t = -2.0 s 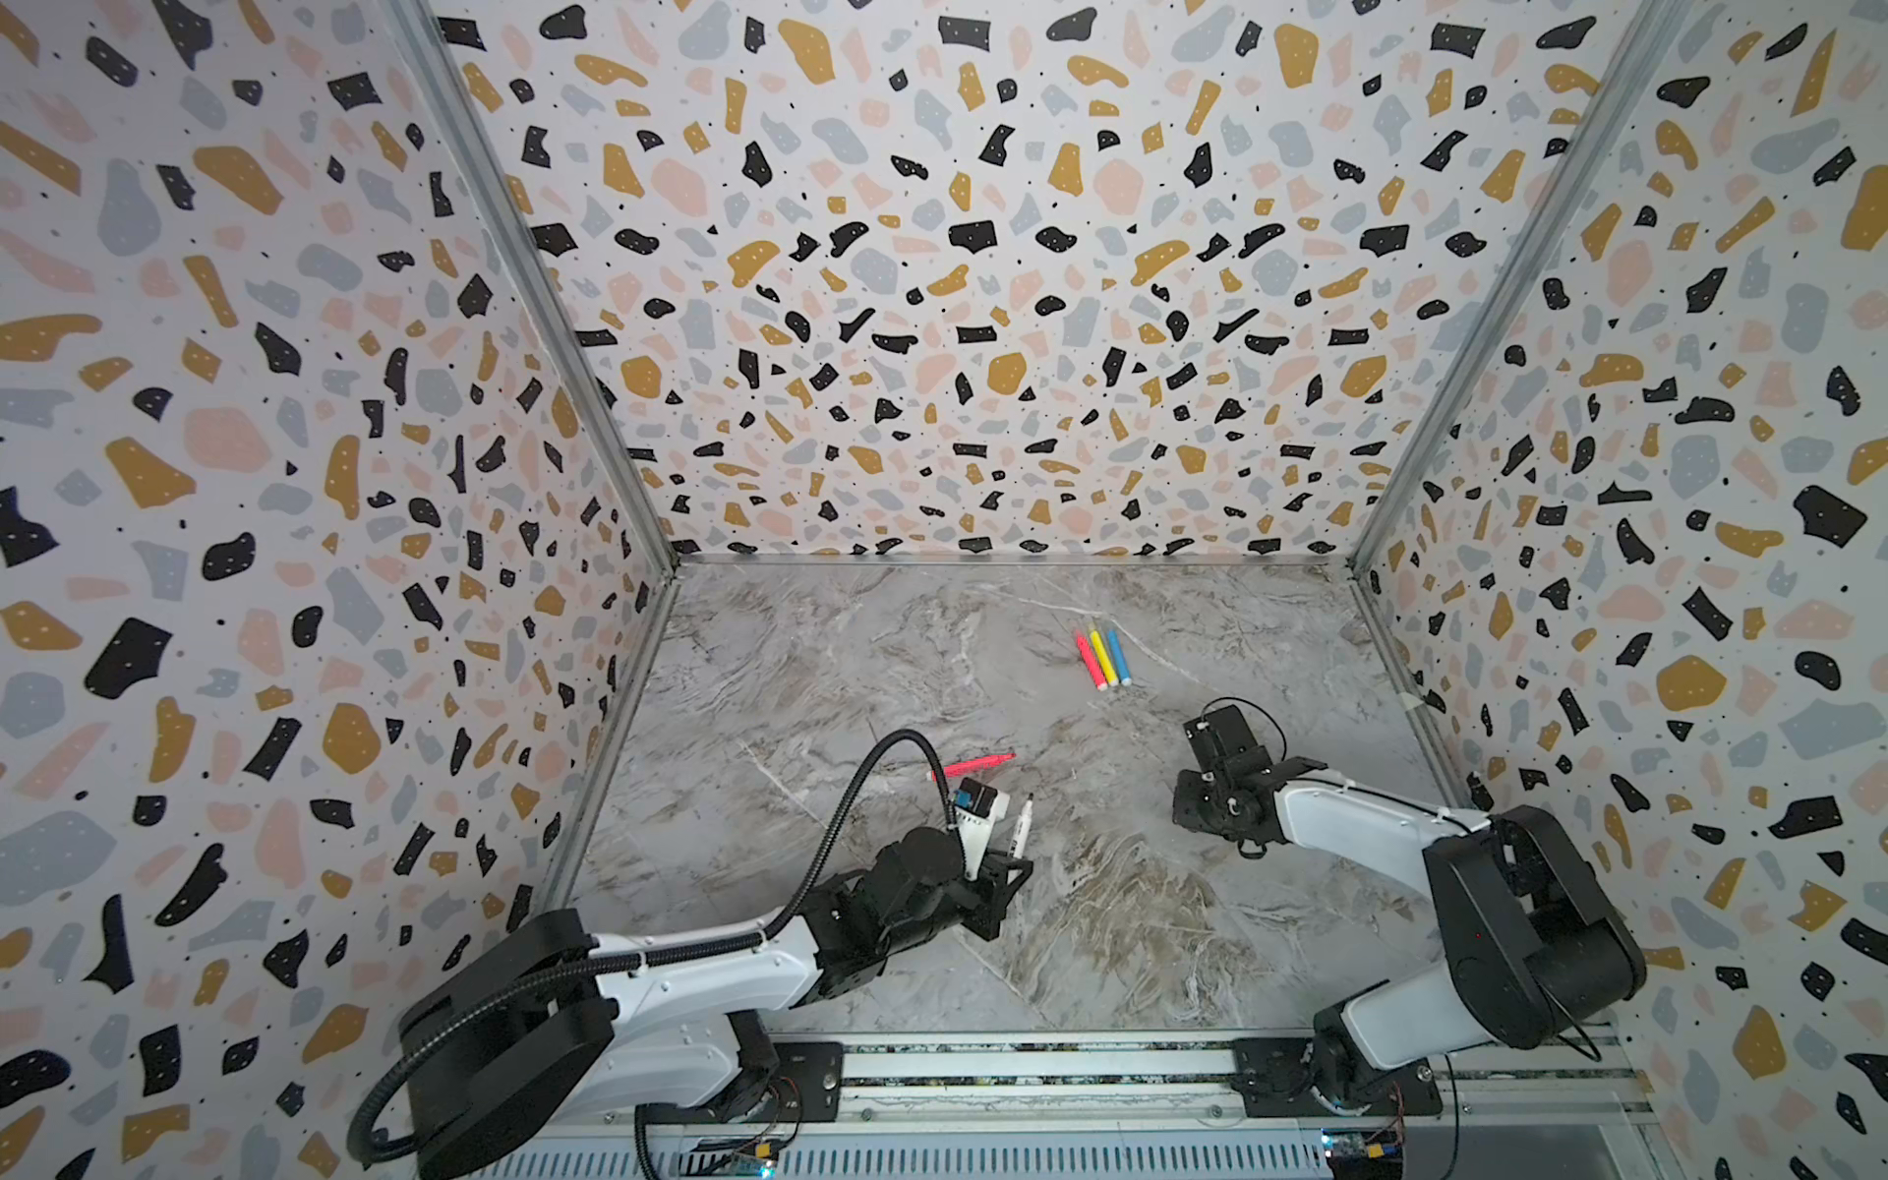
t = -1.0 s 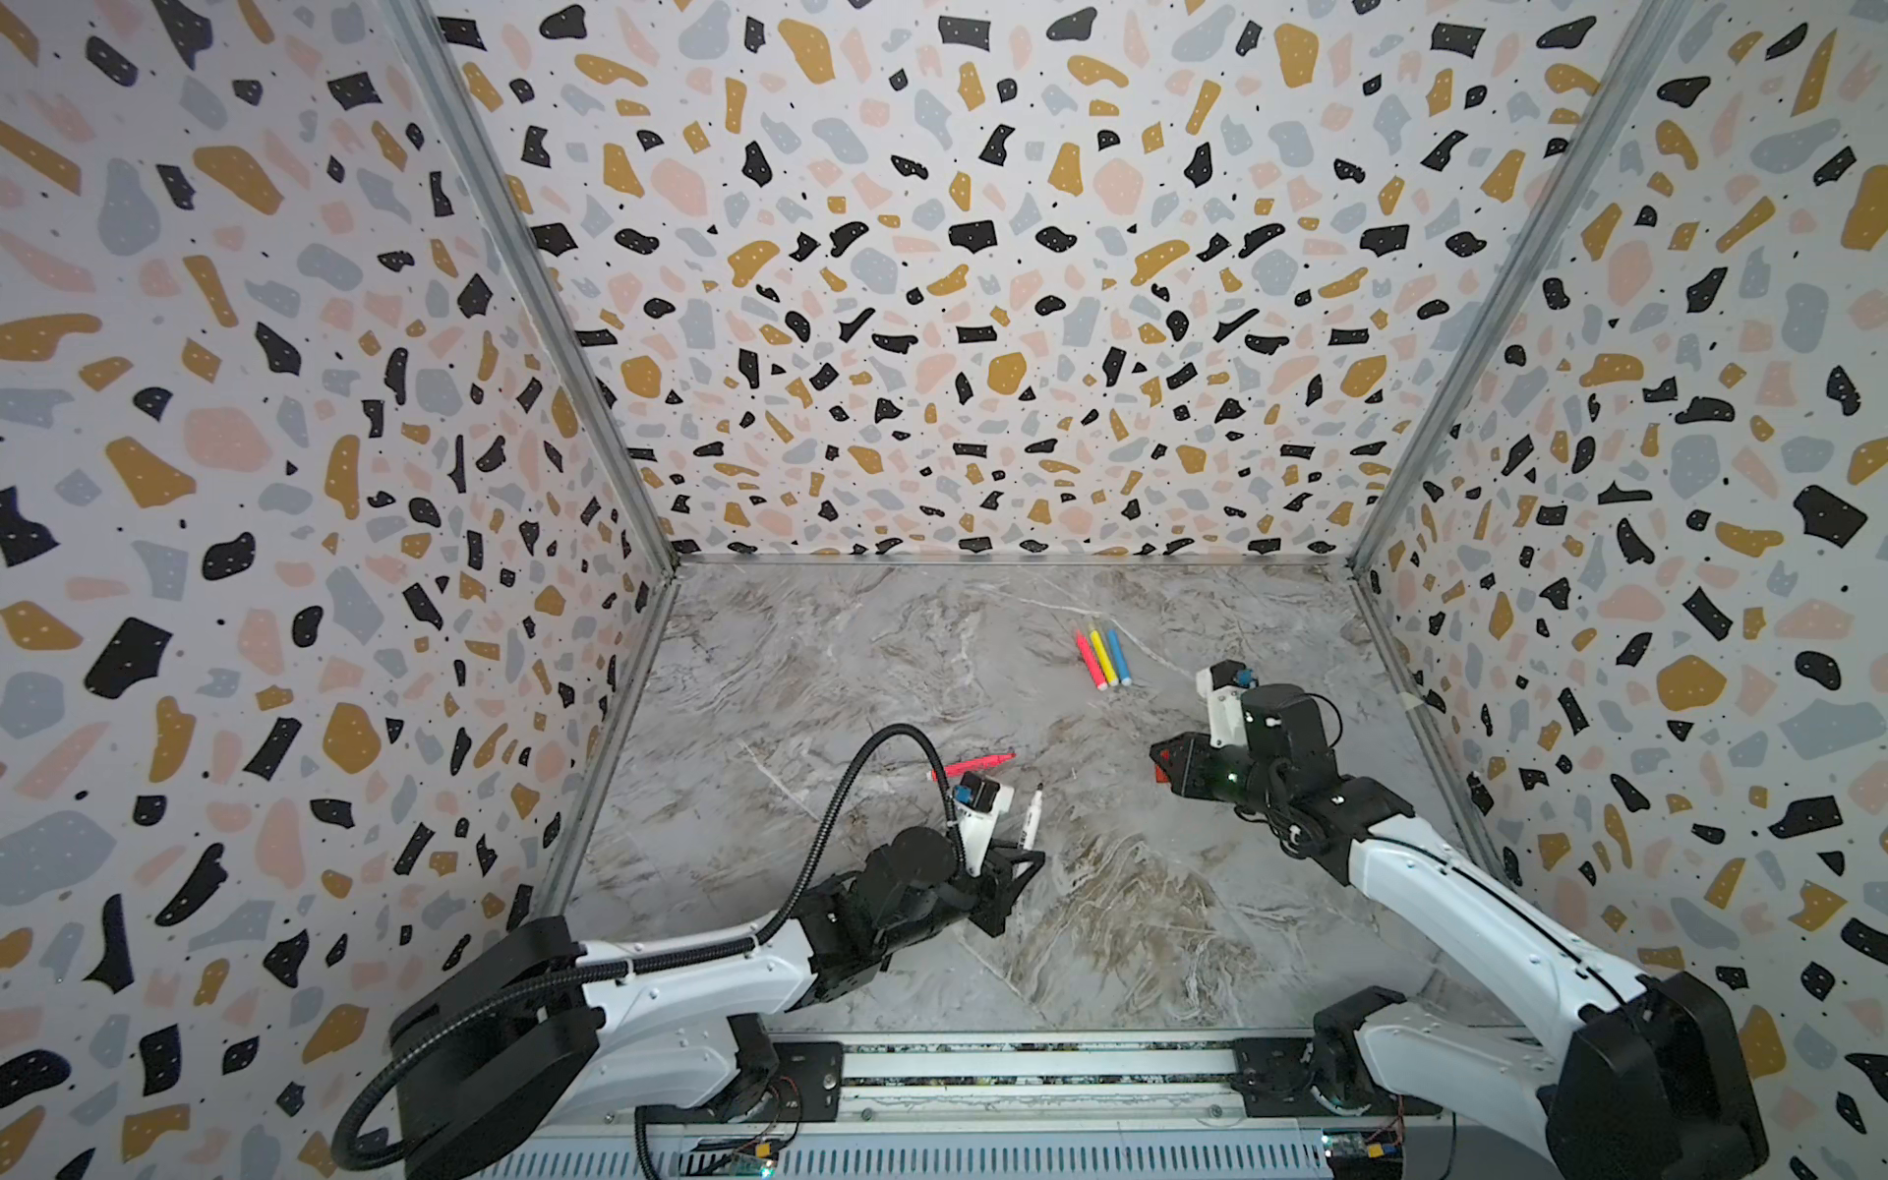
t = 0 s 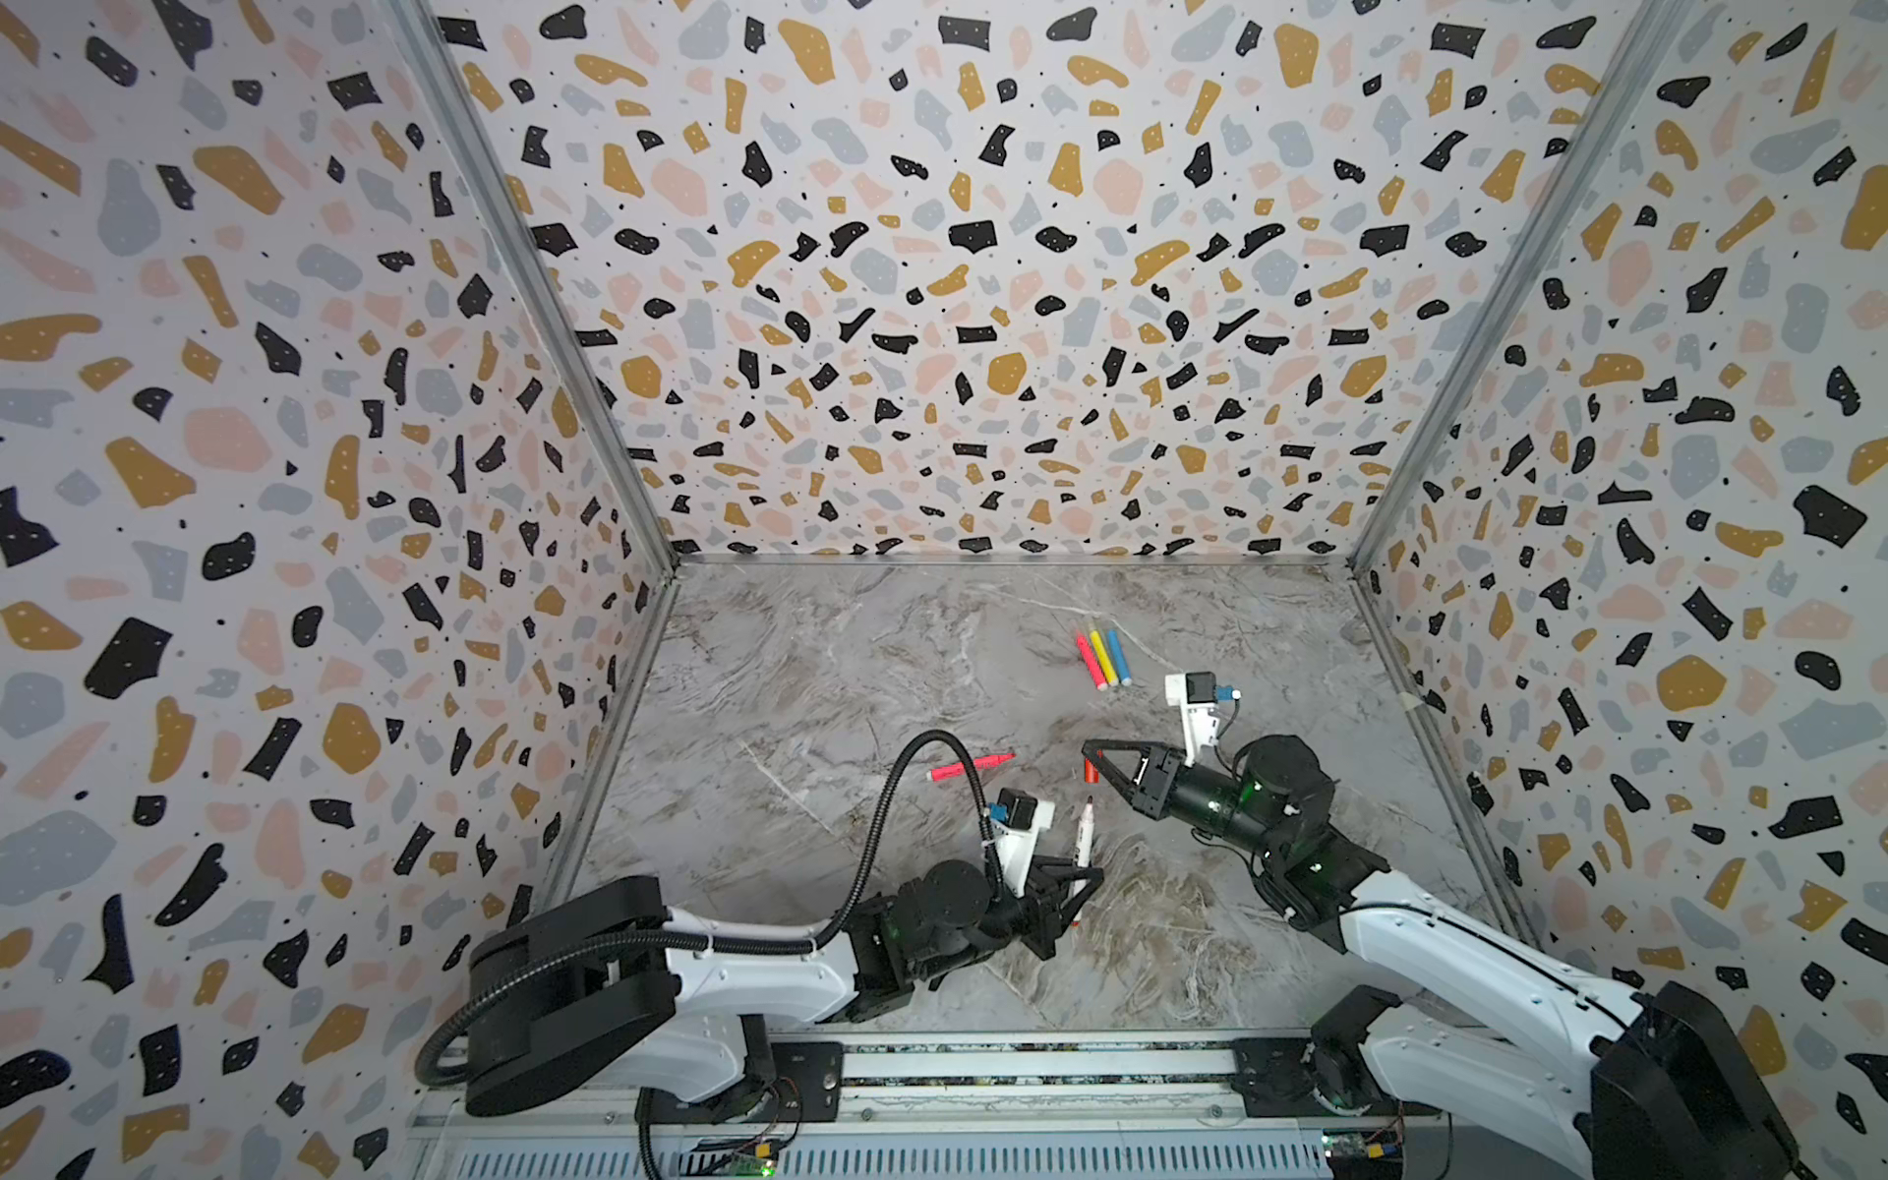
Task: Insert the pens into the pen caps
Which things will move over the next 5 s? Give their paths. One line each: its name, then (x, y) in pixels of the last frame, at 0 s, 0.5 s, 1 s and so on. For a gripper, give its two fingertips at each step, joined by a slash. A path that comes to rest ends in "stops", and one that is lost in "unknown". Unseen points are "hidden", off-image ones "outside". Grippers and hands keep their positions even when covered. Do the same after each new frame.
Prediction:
white pen: (1083, 844) (1086, 838) (1086, 838) (1083, 838) (1083, 838) (1083, 850) (1074, 853) (1033, 788) (1033, 800) stops
red pen cap: (1089, 767) (1082, 774) (1088, 768) (1089, 772) (1084, 785) (1089, 802) (1077, 805) (1024, 740) (1031, 753) stops
robot's left gripper: (1094, 871)/(1101, 876) (1098, 862)/(1105, 867) (1097, 862)/(1105, 867) (1096, 861)/(1103, 865) (1094, 857)/(1102, 862) (1094, 862)/(1102, 867) (1084, 863)/(1091, 869) (1048, 803)/(1056, 808) (1047, 815)/(1055, 821) stops
robot's right gripper: (1086, 746)/(1090, 746) (1080, 750)/(1083, 750) (1086, 745)/(1089, 745) (1087, 747)/(1090, 746) (1084, 761)/(1086, 760) (1087, 784)/(1089, 780) (1077, 789)/(1079, 784) (1080, 810)/(1093, 778) (1056, 725)/(1072, 697) (1023, 750)/(1036, 727) (1018, 748)/(1030, 729)

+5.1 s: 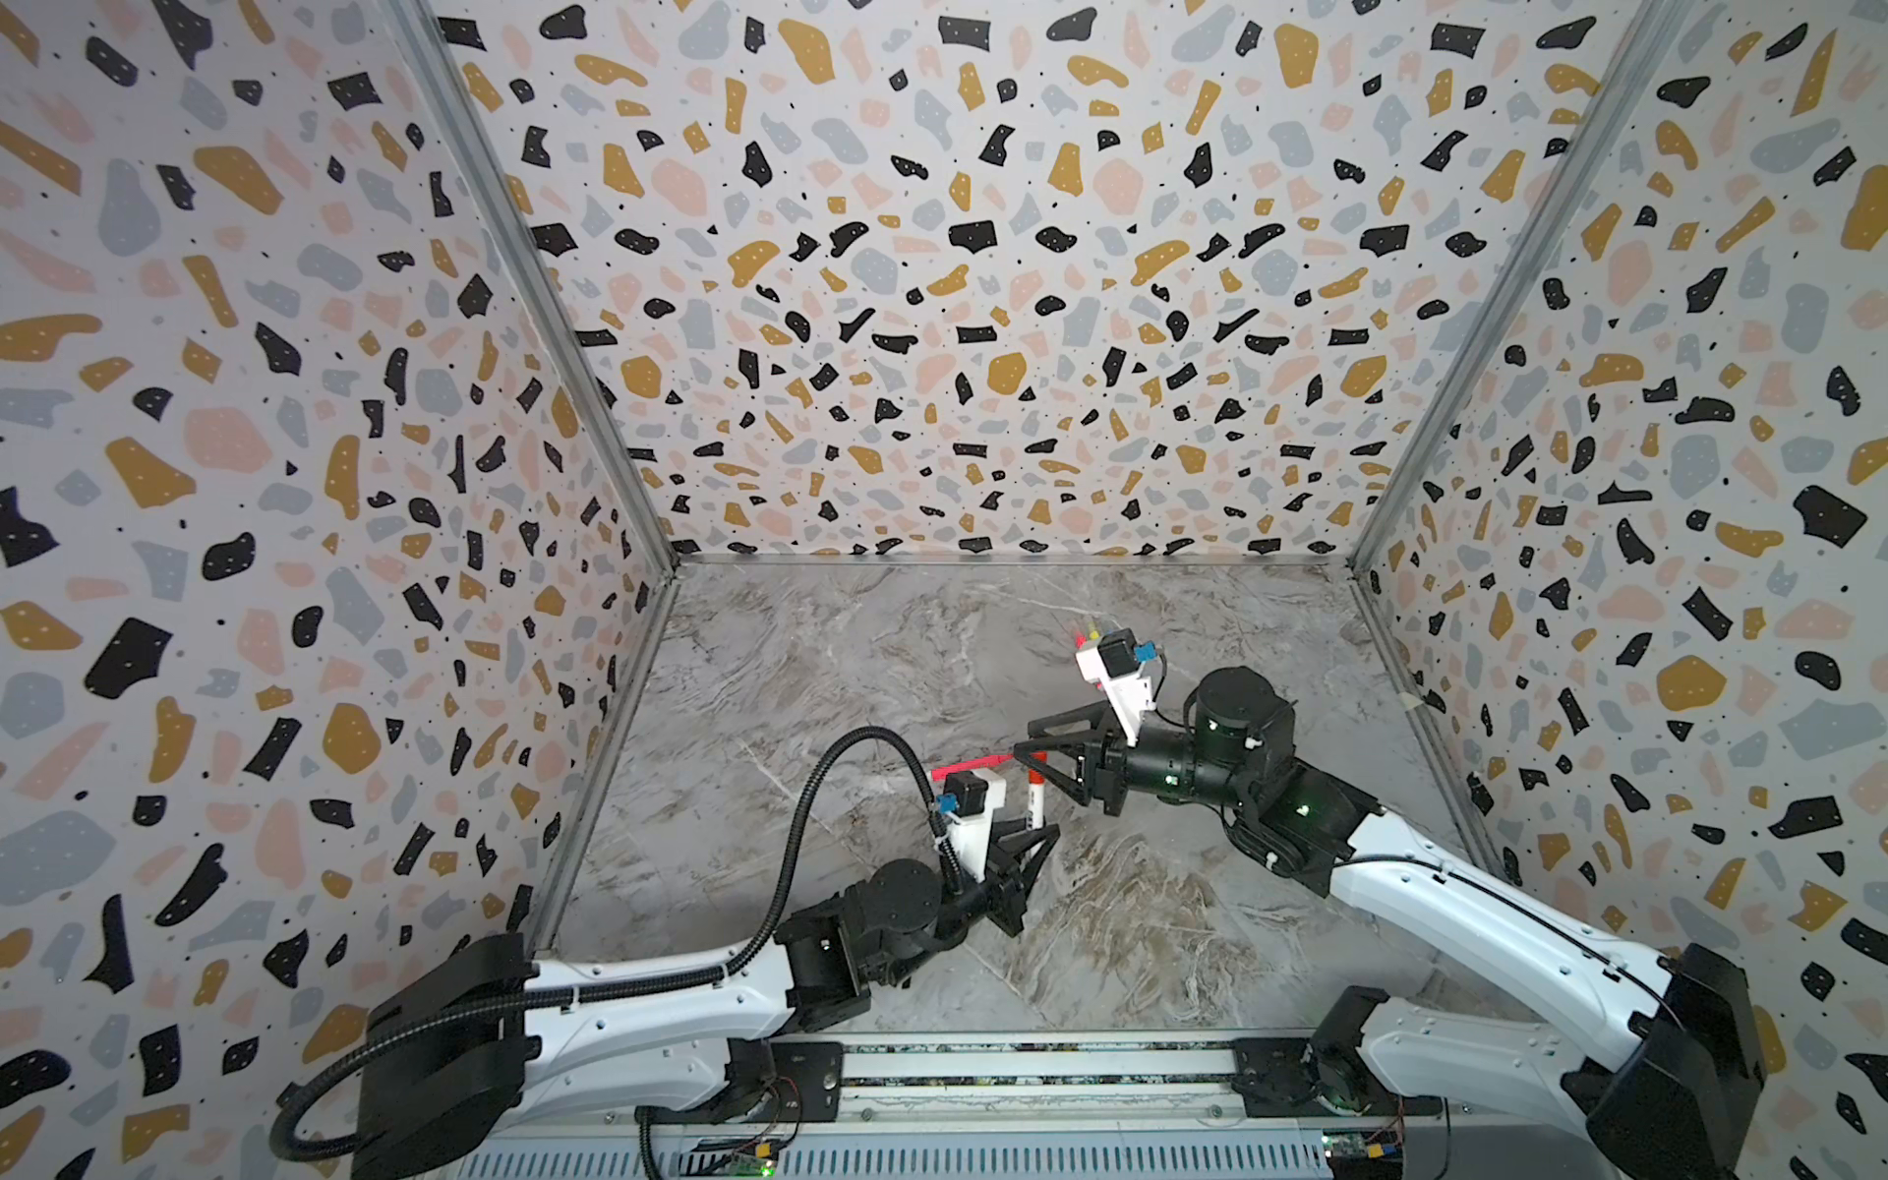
white pen: (1035, 808) (1035, 808) (1034, 811) (1030, 825) (1027, 845) (1022, 835) (1003, 804) (979, 795) (989, 798) (1027, 736) (1050, 678)
red pen cap: (1035, 764) (1035, 764) (1034, 765) (1033, 778) (1033, 798) (1025, 786) (1000, 754) (971, 748) (985, 752) (1027, 689) (1042, 637)
robot's left gripper: (1048, 824)/(1056, 829) (1048, 824)/(1056, 829) (1047, 823)/(1056, 829) (1040, 831)/(1049, 837) (1038, 850)/(1045, 856) (1034, 851)/(1040, 858) (1000, 773)/(1007, 778) (1001, 803)/(1008, 808) (1014, 809)/(1021, 814) (989, 786)/(1025, 804) (948, 807)/(988, 818)
robot's right gripper: (1018, 748)/(1029, 730) (1015, 747)/(1028, 729) (1017, 745)/(1021, 738) (1018, 764)/(1023, 757) (1020, 787)/(1025, 780) (1016, 792)/(1021, 786) (1027, 779)/(1051, 750) (1011, 773)/(1028, 743) (978, 801)/(986, 785) (1016, 743)/(1021, 738) (1046, 657)/(1054, 655)

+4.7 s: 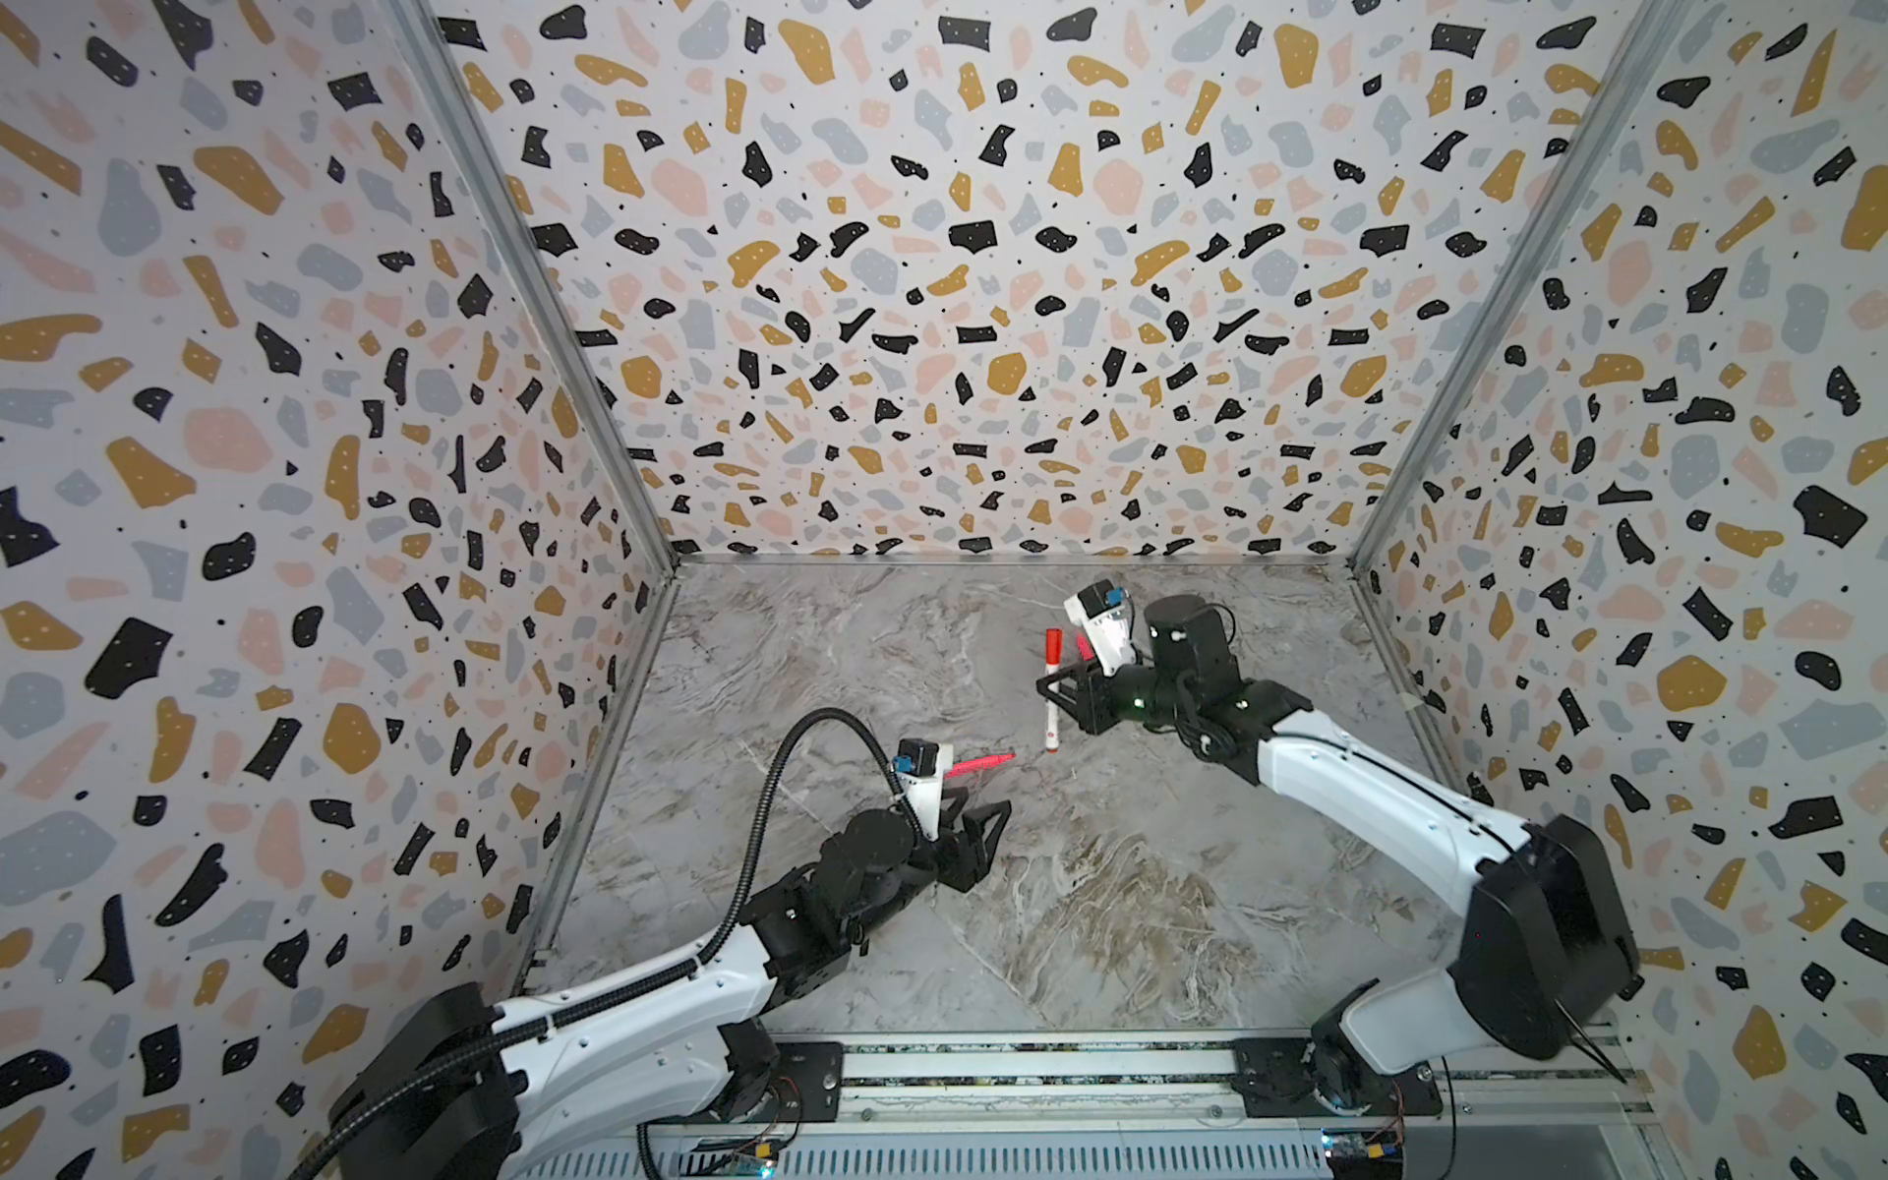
white pen: (1050, 696) (1050, 667) (1067, 663) stops
pink highlighter pen: (971, 767) (971, 767) (971, 767) (971, 767) (971, 767) (971, 767) hidden hidden (1024, 764) (1038, 778) (1047, 786)
robot's left gripper: (969, 793)/(1009, 807) (941, 806)/(981, 817) (936, 811)/(977, 821) (940, 797)/(983, 808) (962, 745)/(1000, 754) (956, 749)/(990, 757) (962, 767)/(984, 774) (976, 792)/(985, 796) (993, 794)/(999, 797) (1034, 814)/(1040, 817) (1039, 817)/(1045, 821)
robot's right gripper: (1041, 683)/(1048, 680) (1045, 656)/(1053, 654) (1064, 645)/(1085, 637) (1070, 654)/(1098, 642) (1080, 729)/(1117, 711) (1082, 785)/(1116, 764) (1079, 790)/(1111, 771) (1081, 787)/(1113, 769) (1082, 805)/(1112, 788) (1042, 789)/(1054, 773) (1026, 779)/(1033, 771)

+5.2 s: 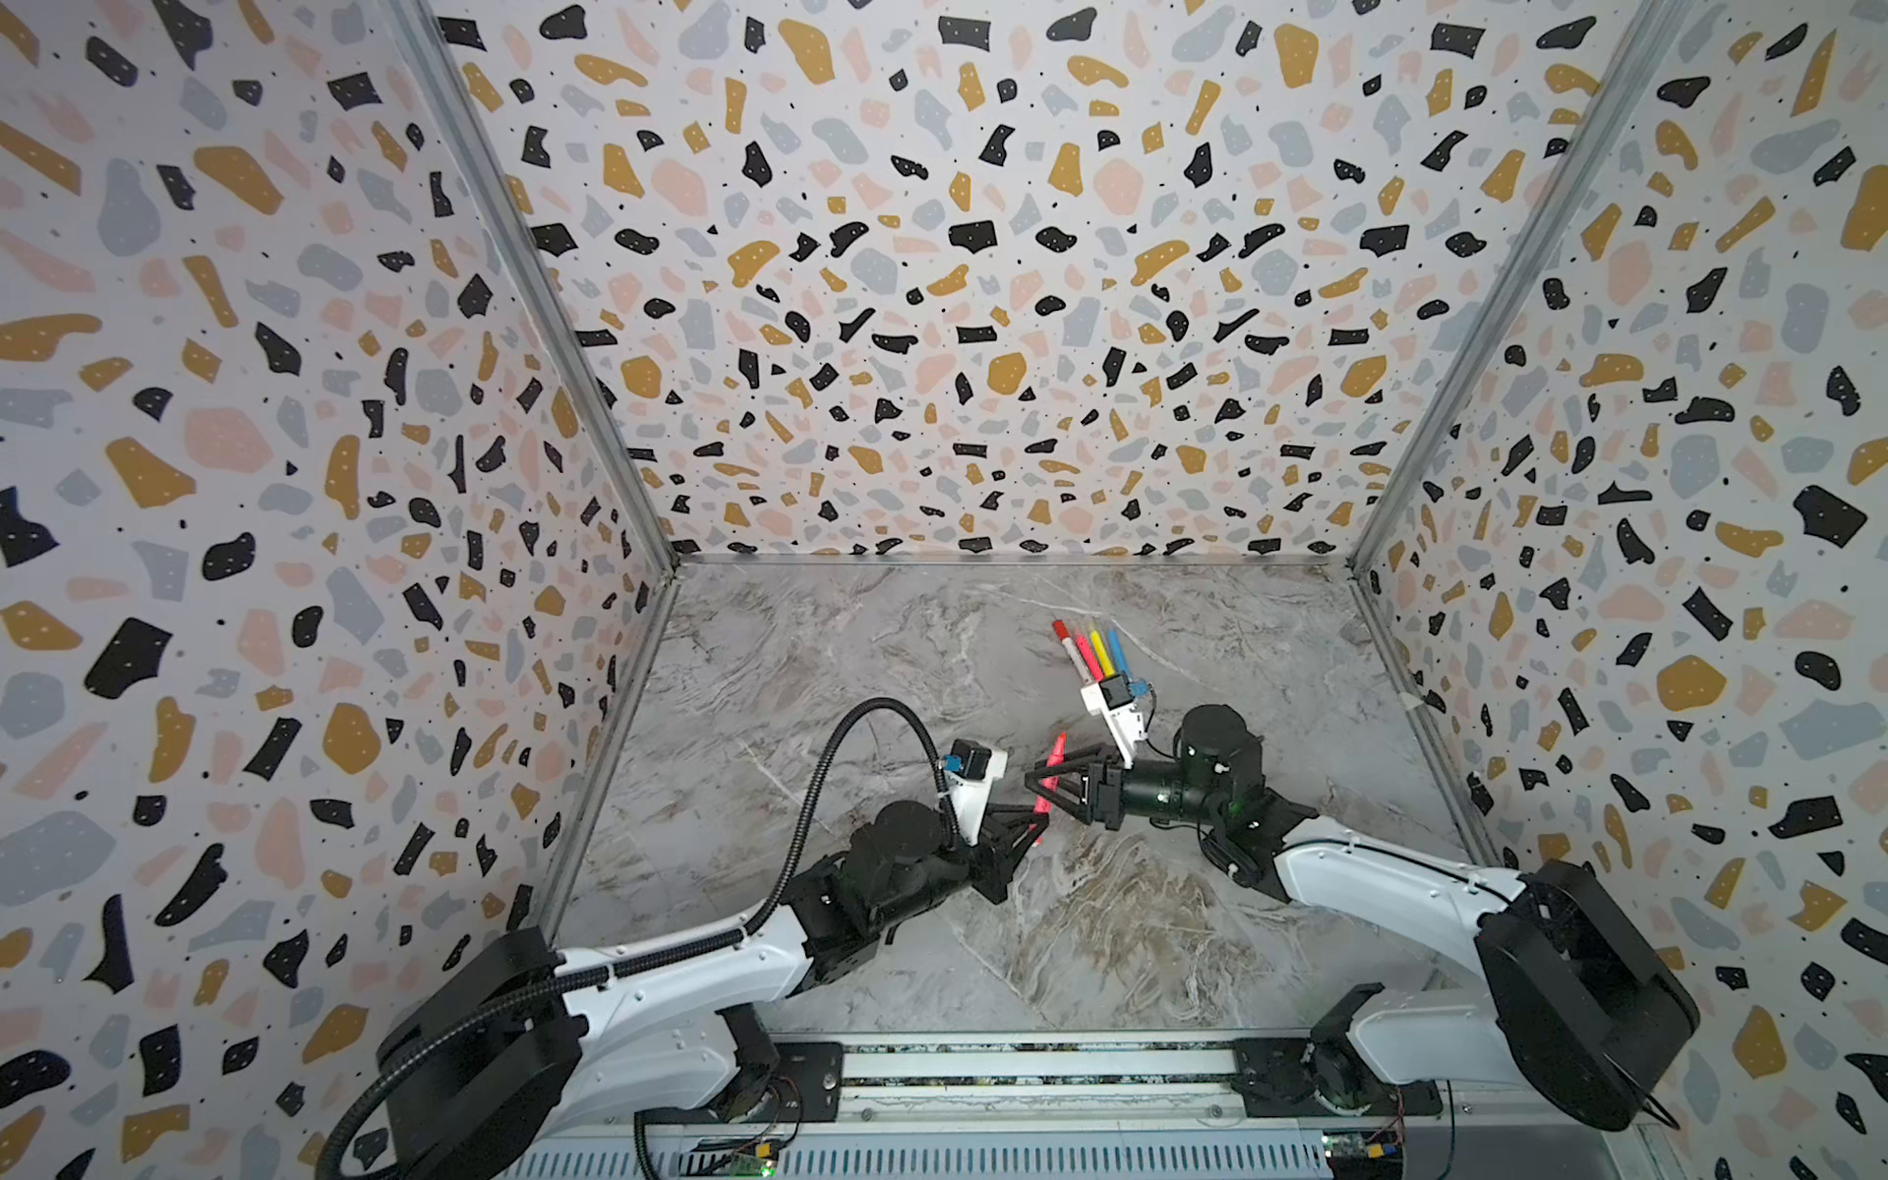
pink highlighter pen: (1047, 785) (1044, 782) (1044, 794) (1039, 800) (1029, 806) stops
robot's right gripper: (1029, 777)/(1037, 767) (1033, 771)/(1036, 768) (1032, 781)/(1035, 777) (1029, 786)/(1033, 779) (1111, 726)/(1144, 723) (1148, 770)/(1184, 772) (1132, 797)/(1165, 798) (1091, 794)/(1121, 792) (1113, 761)/(1144, 760) (1122, 782)/(1154, 780) (1126, 803)/(1158, 802)

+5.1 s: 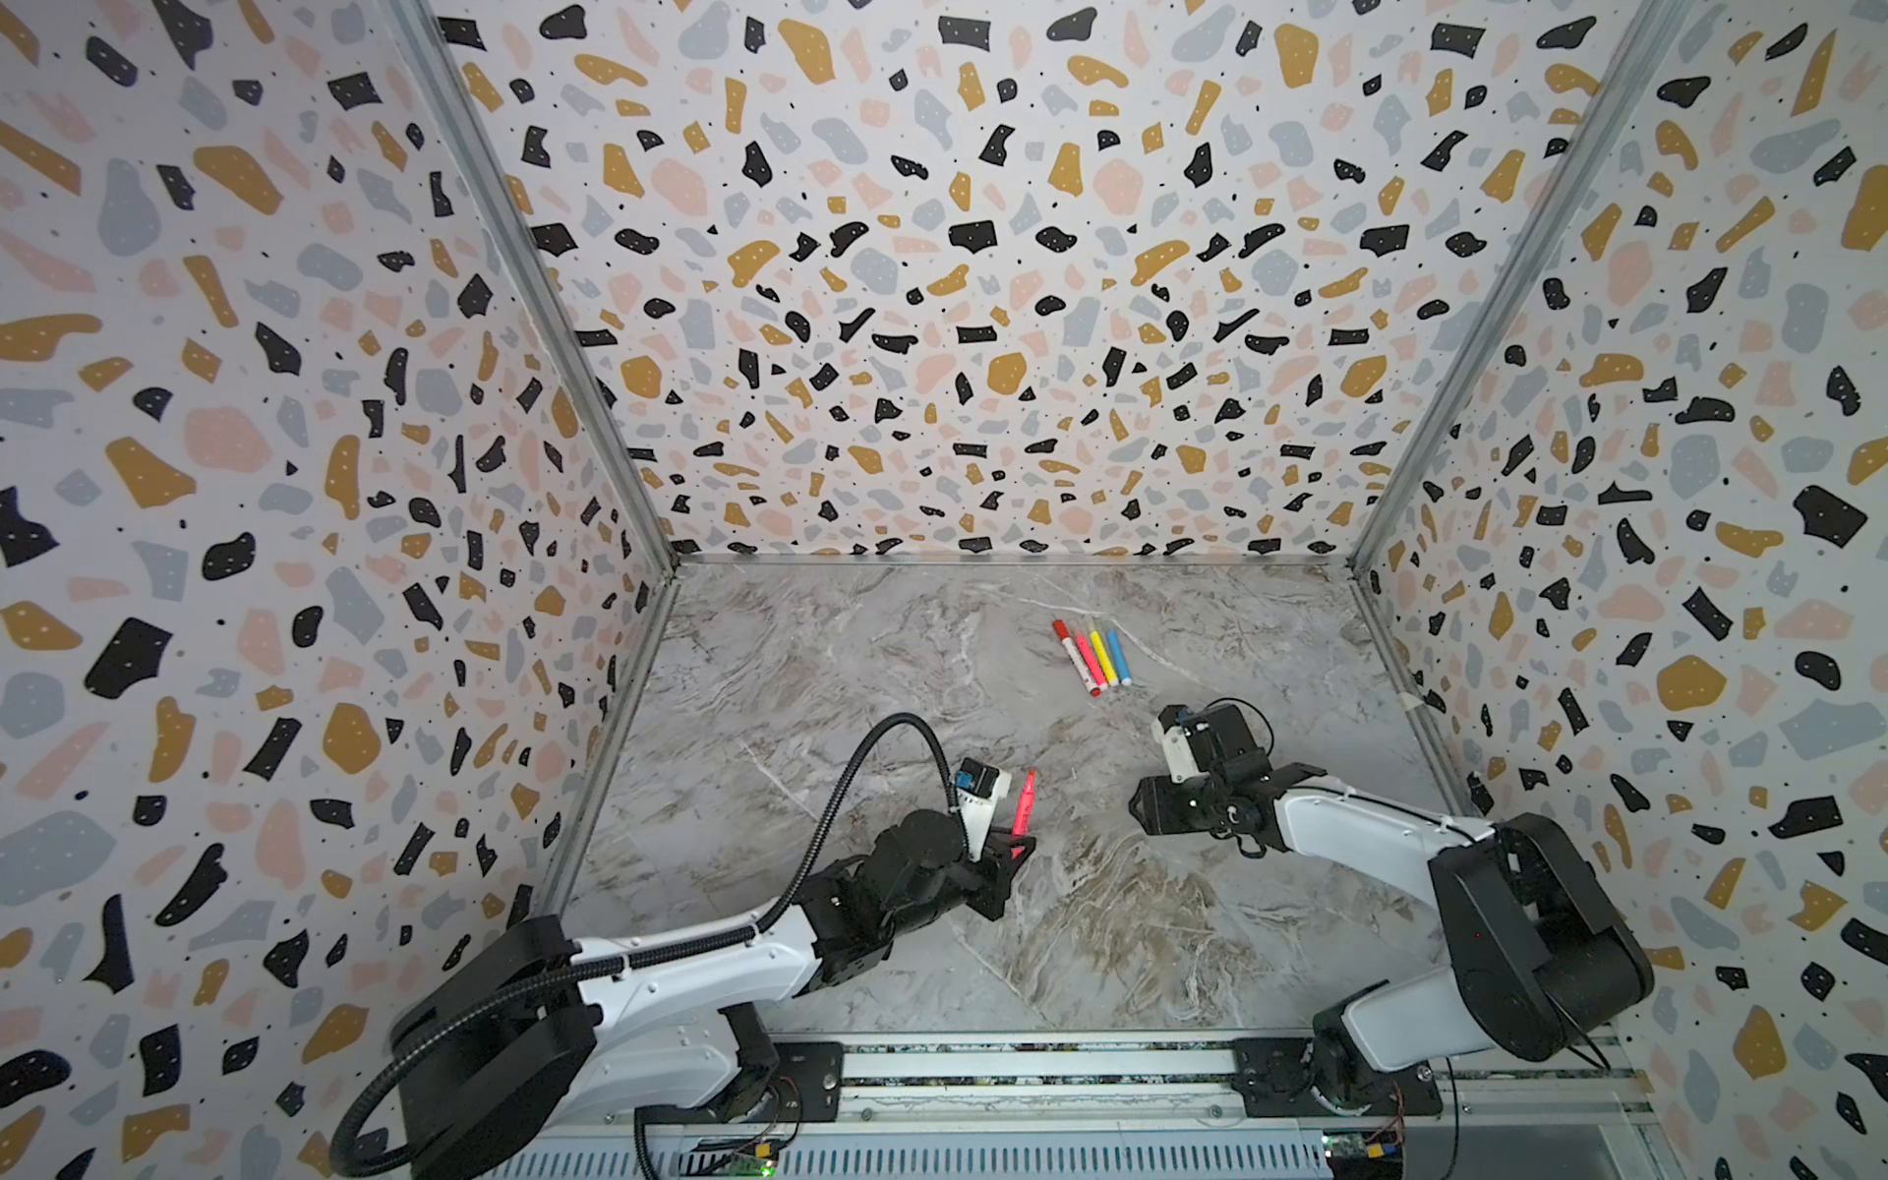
pink highlighter pen: (1024, 817) (1024, 817) (1024, 818) (1030, 824) (1070, 851) (1080, 840) (1085, 828) (1085, 826) (1083, 823) (1080, 811) (1076, 802)
robot's left gripper: (1025, 839)/(1032, 843) (1025, 839)/(1032, 843) (1023, 838)/(1031, 842) (1030, 845)/(1037, 849) (1074, 871)/(1081, 876) (1088, 857)/(1095, 862) (1093, 847)/(1100, 853) (1093, 844)/(1100, 849) (1092, 841)/(1099, 846) (1093, 827)/(1100, 832) (1088, 816)/(1094, 821)
robot's right gripper: (1129, 801)/(1162, 800) (1128, 792)/(1154, 790) (1132, 800)/(1147, 798) (1114, 771)/(1122, 770) (1099, 745)/(1101, 741) (1101, 755)/(1103, 751) (1097, 760)/(1098, 755) (1094, 759)/(1095, 754) (1090, 763)/(1090, 759) (1087, 796)/(1086, 783) (1103, 746)/(1112, 717)

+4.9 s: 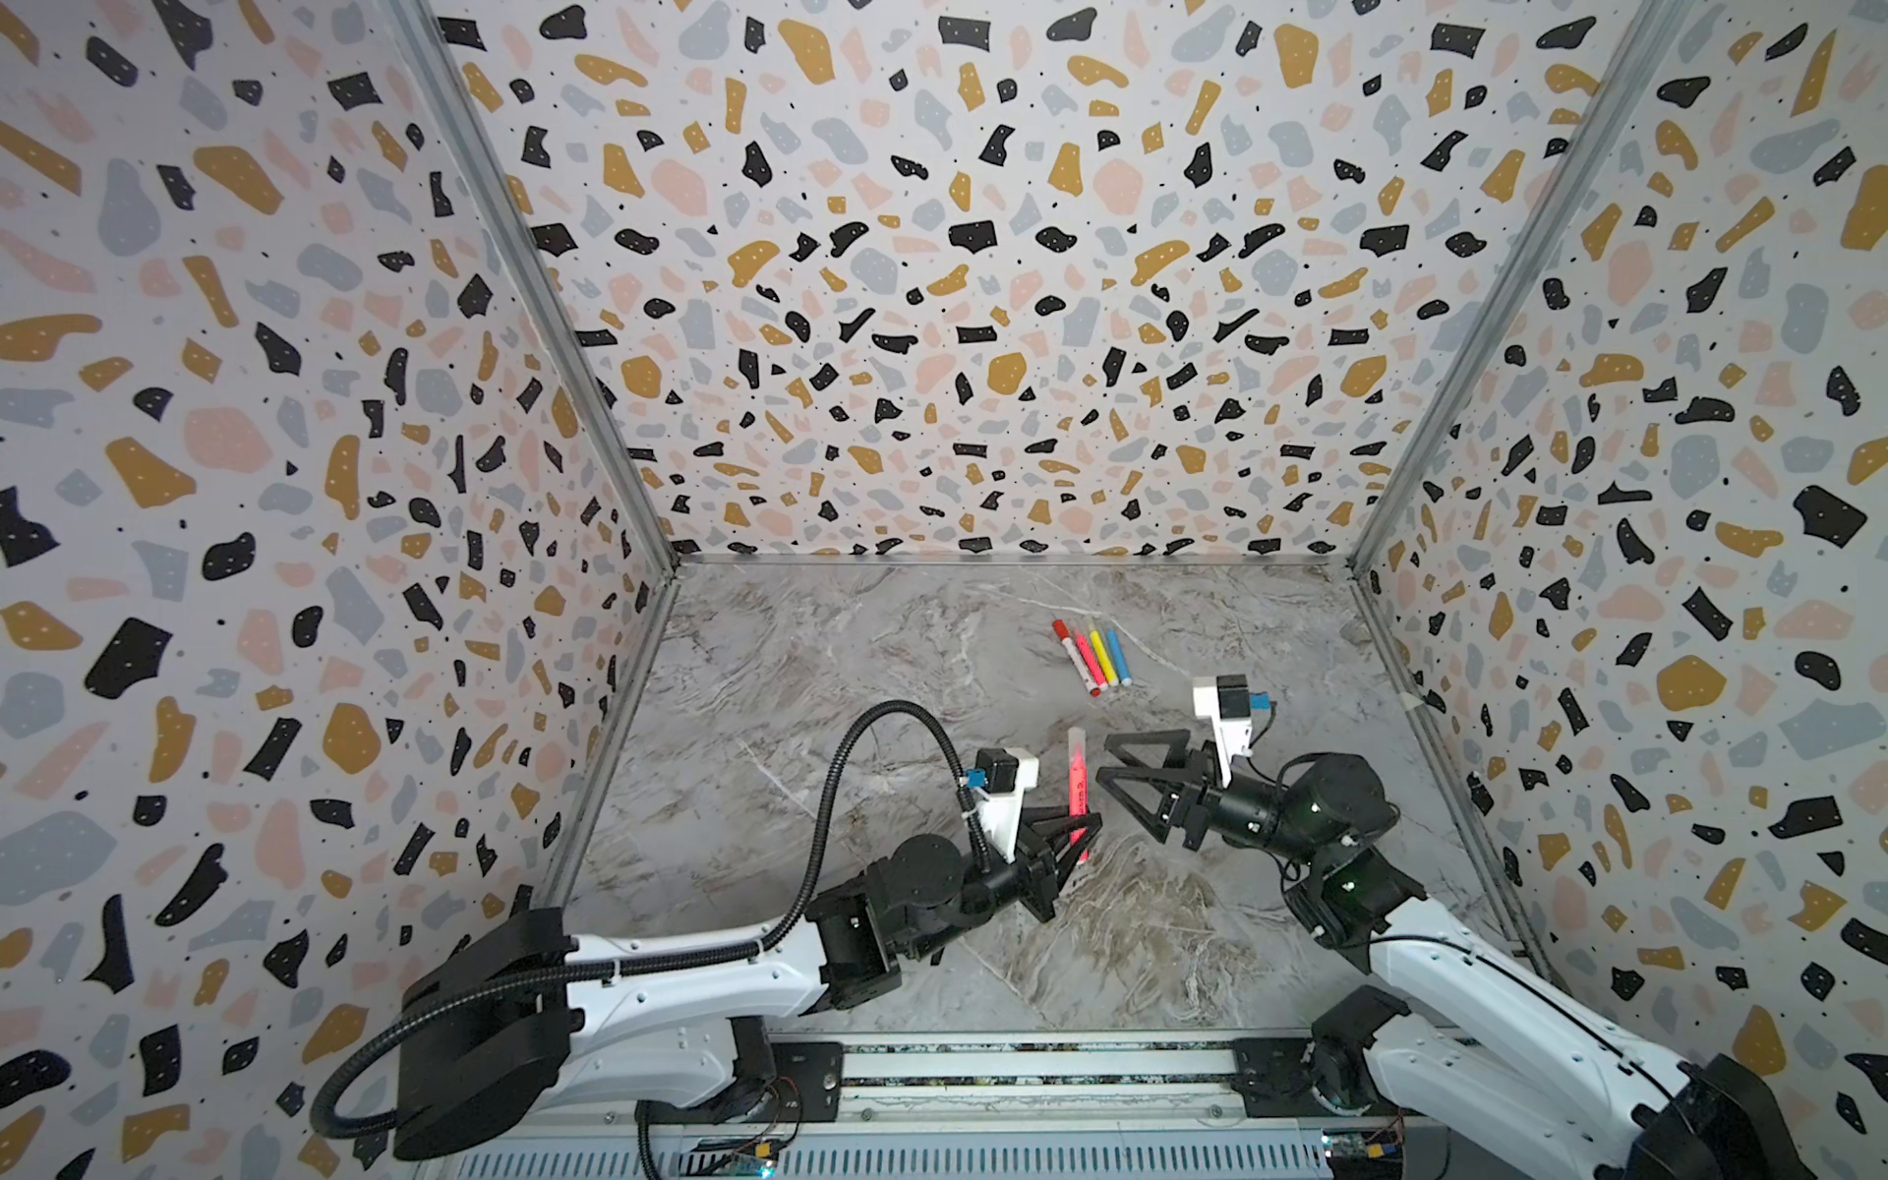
pink highlighter pen: (1077, 799) (1071, 811) (1062, 826) (1049, 868) (1038, 885) (1009, 855) (971, 811) (1014, 777) (1035, 785) (1033, 788) (1036, 736)
translucent pen cap: (1077, 749) (1074, 761) (1068, 776) (1062, 820) (1052, 837) (1017, 808) (971, 764) (1014, 727) (1035, 735) (1033, 737) (1029, 691)
robot's left gripper: (1091, 814)/(1098, 819) (1084, 827)/(1091, 832) (1072, 832)/(1079, 837) (1058, 876)/(1064, 883) (1047, 880)/(1052, 887) (1031, 829)/(1037, 835) (980, 818)/(988, 821) (1025, 779)/(1032, 782) (1049, 793)/(1056, 796) (1029, 789)/(1056, 803) (959, 820)/(1001, 833)
robot's right gripper: (1102, 773)/(1109, 744) (1058, 746)/(1065, 726) (1043, 770)/(1045, 764) (1046, 825)/(1049, 819) (1031, 829)/(1033, 823) (1029, 809)/(1043, 789) (1066, 781)/(1096, 752) (1068, 790)/(1096, 768) (1036, 768)/(1053, 747) (1021, 775)/(1024, 770) (1059, 724)/(1066, 722)

